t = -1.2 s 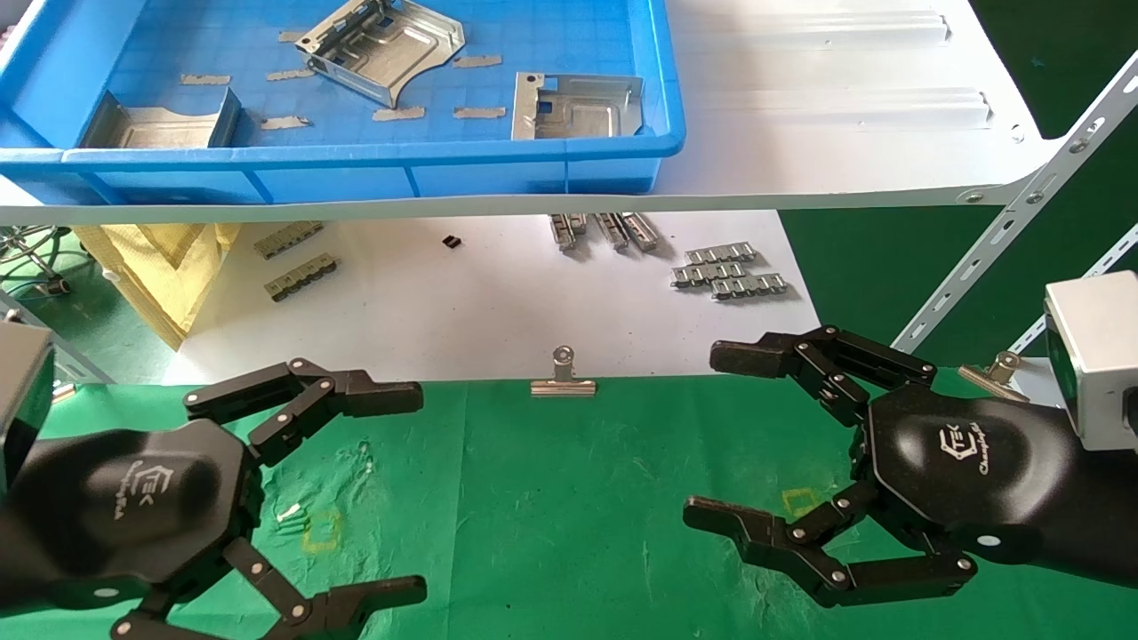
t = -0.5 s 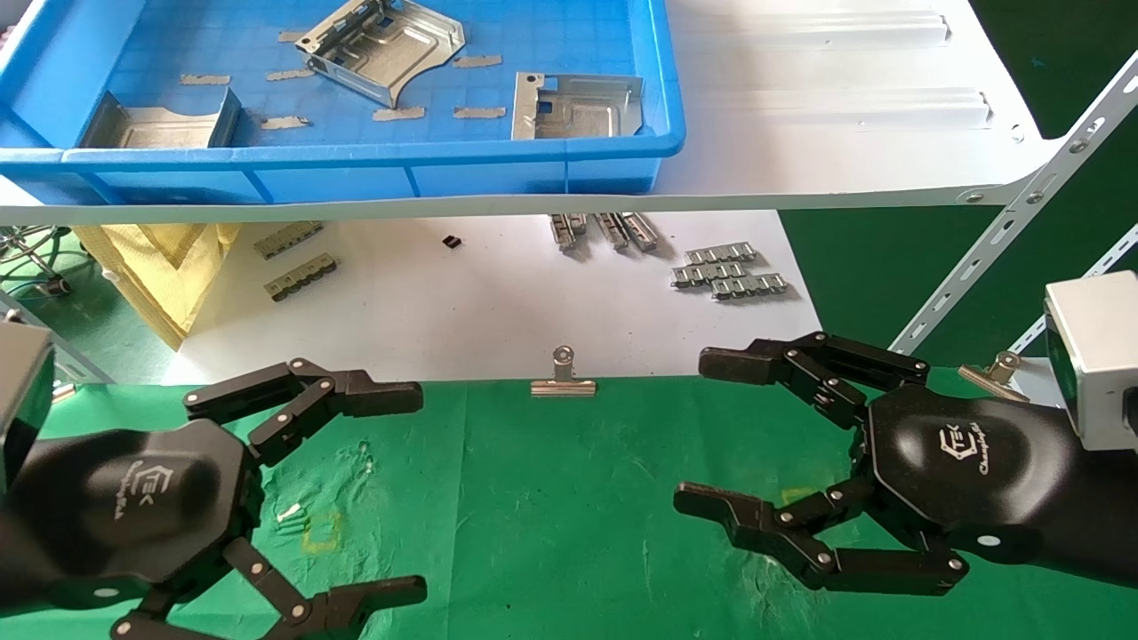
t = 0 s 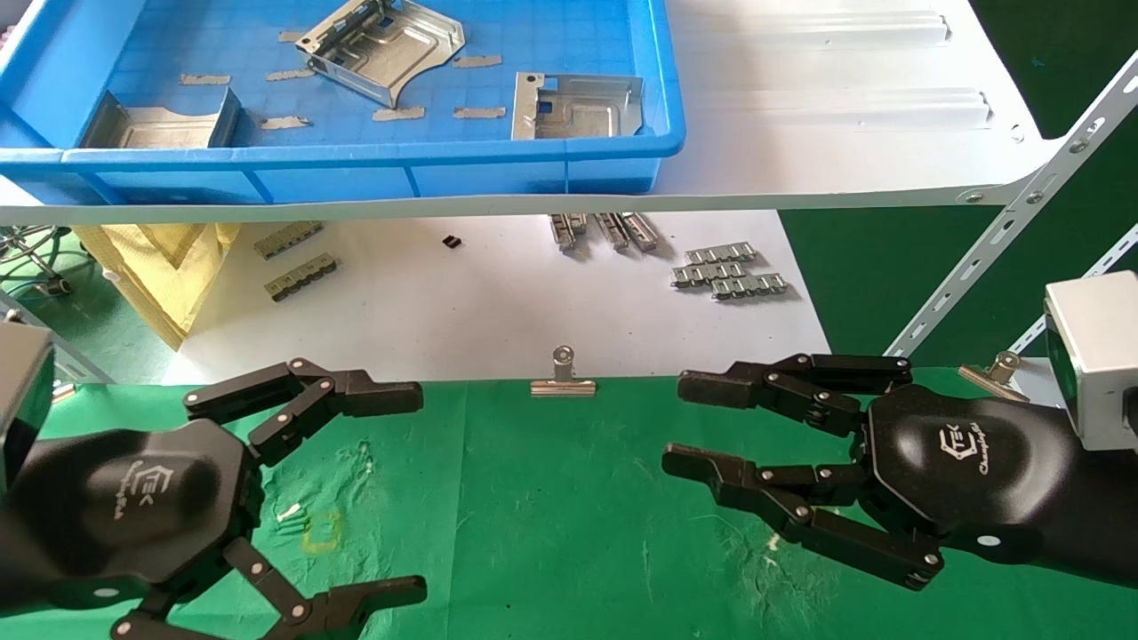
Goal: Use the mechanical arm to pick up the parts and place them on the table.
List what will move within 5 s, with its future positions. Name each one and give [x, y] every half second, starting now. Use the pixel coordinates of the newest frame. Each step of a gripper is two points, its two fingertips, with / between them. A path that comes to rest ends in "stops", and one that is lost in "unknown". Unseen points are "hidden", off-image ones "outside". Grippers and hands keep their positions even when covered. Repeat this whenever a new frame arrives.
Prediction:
silver metal bracket: [382, 46] [382, 46] [382, 46] [383, 44] [385, 41] [395, 36] [441, 20] [417, 182] [360, 369] [320, 507] [319, 524]
robot's left gripper: [441, 521]/[432, 365] [448, 109]/[399, 23] [414, 10]/outside [390, 23]/outside [379, 16]/outside outside outside [434, 103]/[429, 87] [388, 367]/[387, 353] [362, 467]/[363, 455] [364, 465]/[366, 449]
robot's right gripper: [761, 441]/[765, 381] [756, 418]/[758, 400] [756, 412]/[757, 406] [756, 412]/[757, 406] [756, 412]/[757, 406] [756, 412]/[757, 405] [757, 427]/[760, 392] [767, 455]/[771, 372] [781, 476]/[785, 360] stops

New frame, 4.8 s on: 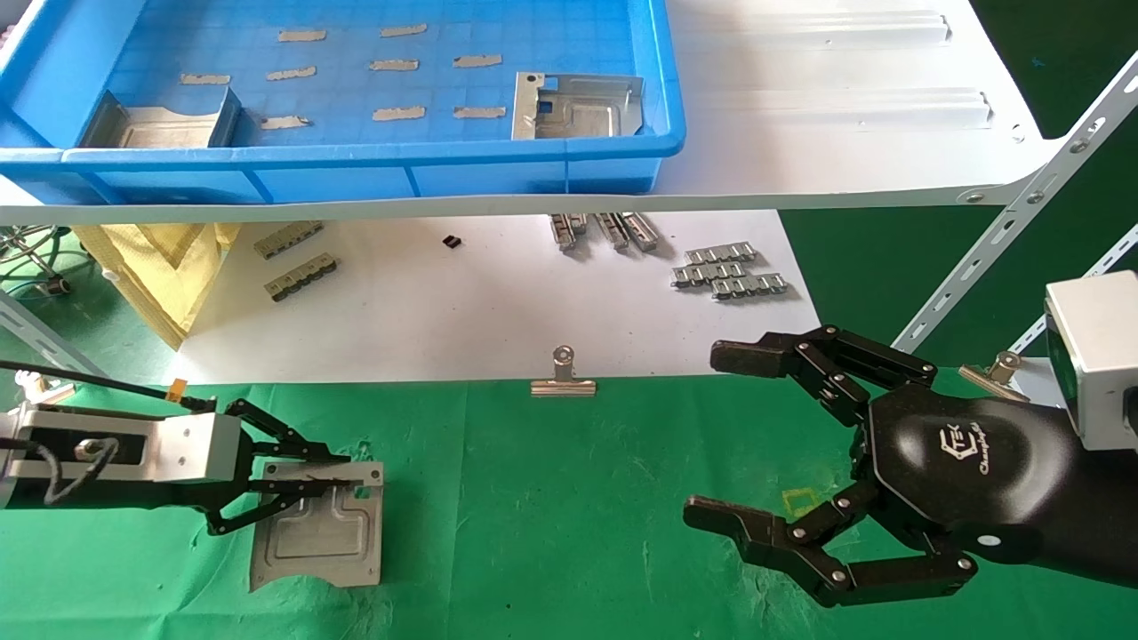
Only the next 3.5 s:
robot's left gripper: [358, 475]/[359, 461] [386, 434]/[385, 408] [391, 418]/[378, 363] [404, 429]/[385, 349] [419, 436]/[399, 344] [431, 464]/[414, 354] [441, 538]/[432, 394] [445, 586]/[440, 420]

